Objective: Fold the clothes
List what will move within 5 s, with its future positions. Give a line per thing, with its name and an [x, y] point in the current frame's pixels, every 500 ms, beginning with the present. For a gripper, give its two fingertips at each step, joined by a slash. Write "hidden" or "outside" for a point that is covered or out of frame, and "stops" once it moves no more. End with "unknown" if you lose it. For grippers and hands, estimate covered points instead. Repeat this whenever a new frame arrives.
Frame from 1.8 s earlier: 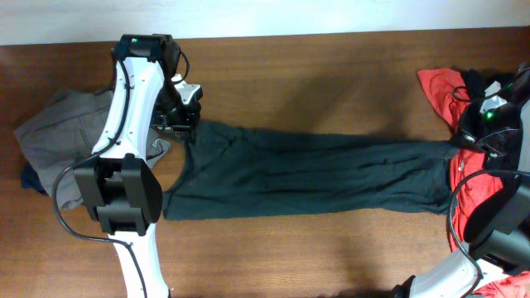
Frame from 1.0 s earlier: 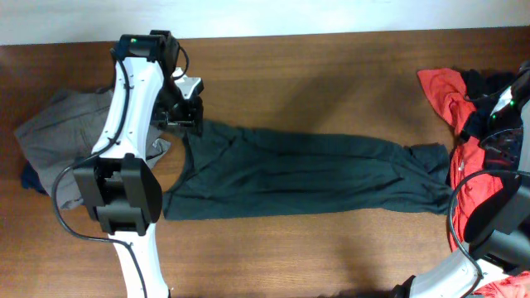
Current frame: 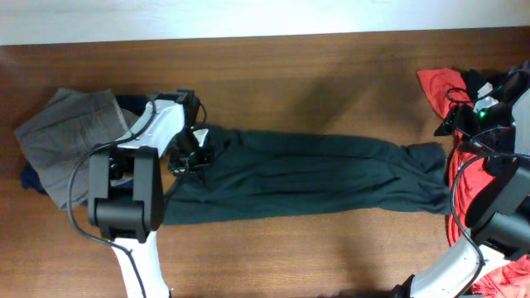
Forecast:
dark green t-shirt: [298, 176] [280, 179] [280, 179] [280, 179] [280, 178] [281, 172] [279, 173] [279, 173] [279, 172] [286, 170] [298, 166]
robot's left gripper: [203, 181]/[203, 181] [183, 187]/[183, 187] [183, 187]/[183, 187] [183, 187]/[183, 187] [183, 186]/[183, 186] [183, 186]/[183, 186] [183, 186]/[183, 186] [183, 186]/[183, 186] [183, 186]/[183, 186] [182, 186]/[185, 185] [172, 151]/[177, 150]
robot's right gripper: [435, 133]/[458, 147] [408, 141]/[427, 151] [400, 143]/[421, 151] [416, 144]/[435, 152] [410, 157]/[414, 158] [427, 135]/[427, 135] [418, 140]/[435, 150] [417, 151]/[418, 151] [435, 131]/[440, 134] [415, 152]/[437, 165] [397, 161]/[405, 168]

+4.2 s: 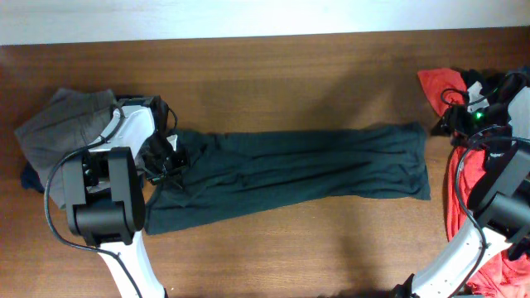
dark green t-shirt: [279, 172] [291, 169] [303, 165] [315, 161] [328, 158] [305, 165] [302, 165] stops
robot's left gripper: [183, 186]/[183, 186] [181, 180]/[185, 179] [168, 131]/[173, 129] [152, 100]/[161, 98] [132, 72]/[144, 70] [131, 72]/[143, 70] [127, 73]/[148, 70] stops
robot's right gripper: [431, 133]/[452, 143] [406, 154]/[426, 165] [398, 163]/[400, 164] [444, 125]/[444, 125] [416, 117]/[416, 117] [326, 147]/[327, 147] [322, 149]/[338, 149] [351, 149]/[361, 150] [318, 201]/[324, 201] [301, 165]/[323, 163] [300, 151]/[300, 151]

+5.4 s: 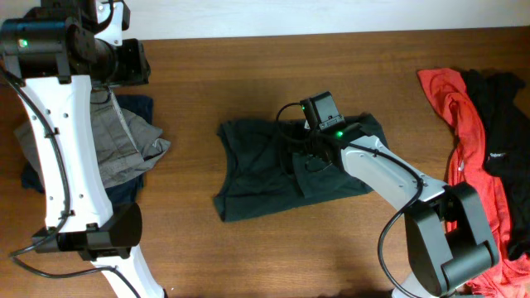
dark green t-shirt: [300, 164] [301, 164] [301, 164] [301, 164] [302, 164] [273, 163] [250, 161] [253, 161] [257, 160] [257, 160] [258, 167]
robot's left gripper: [126, 73]/[149, 69] [129, 73]/[151, 69] [194, 127]/[211, 123] [219, 173]/[241, 170] [244, 172]/[261, 171] [225, 176]/[226, 176] [209, 128]/[210, 128] [271, 159]/[281, 165] [235, 126]/[253, 133] [257, 163]/[257, 163] [271, 177]/[271, 177]
robot's right gripper: [291, 139]/[296, 140] [342, 132]/[353, 136] [362, 147]/[377, 153] [375, 155]/[389, 161] [374, 156]/[388, 162] [371, 156]/[386, 162] [372, 154]/[387, 160] [372, 154]/[387, 160] [372, 155]/[386, 160] [372, 155]/[386, 161] [367, 155]/[381, 160]

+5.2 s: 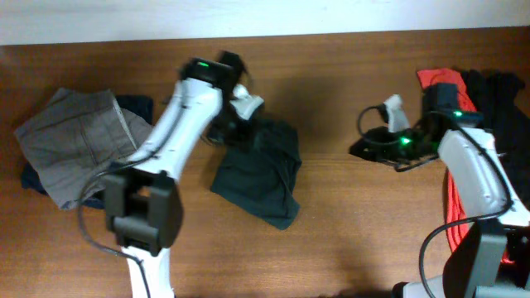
dark green t-shirt: [258, 169] [259, 169] [261, 169] [263, 168] [267, 168] [268, 164] [212, 139] [96, 127] [91, 137] stops
robot's left gripper: [245, 147]/[245, 147] [198, 129]/[198, 129] [198, 129]/[198, 129] [195, 127]/[213, 125] [224, 148]/[250, 147] [252, 159]/[252, 159] [191, 118]/[192, 118] [63, 135]/[65, 134] [14, 163]/[40, 135] [61, 69]/[121, 80] [66, 101]/[140, 131]
robot's right gripper: [347, 149]/[359, 152] [259, 147]/[262, 146] [299, 131]/[299, 131] [332, 123]/[343, 125] [338, 104]/[356, 103] [354, 103]/[376, 99] [355, 107]/[376, 103] [355, 109]/[376, 105] [355, 112]/[376, 108] [371, 99]/[420, 90] [380, 119]/[431, 108]

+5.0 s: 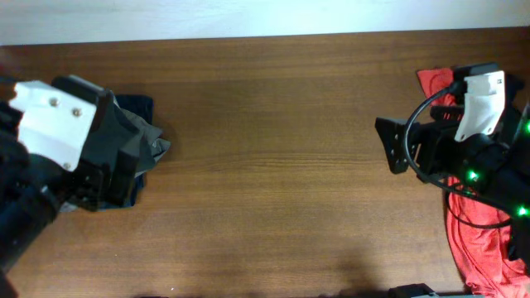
robot's left gripper: [65, 102]/[139, 132] [66, 115]/[140, 145] [66, 115]/[140, 145] [66, 115]/[140, 145] [66, 115]/[139, 145] [66, 115]/[139, 145] [66, 115]/[140, 145] [66, 66]/[140, 93] [134, 132]/[186, 153] [143, 176]/[191, 191] [155, 182]/[199, 196]
robot's right gripper: [379, 121]/[431, 111] [375, 125]/[425, 115] [422, 155]/[491, 140] [379, 198]/[427, 190] [367, 205]/[410, 198] [364, 209]/[405, 201] stops

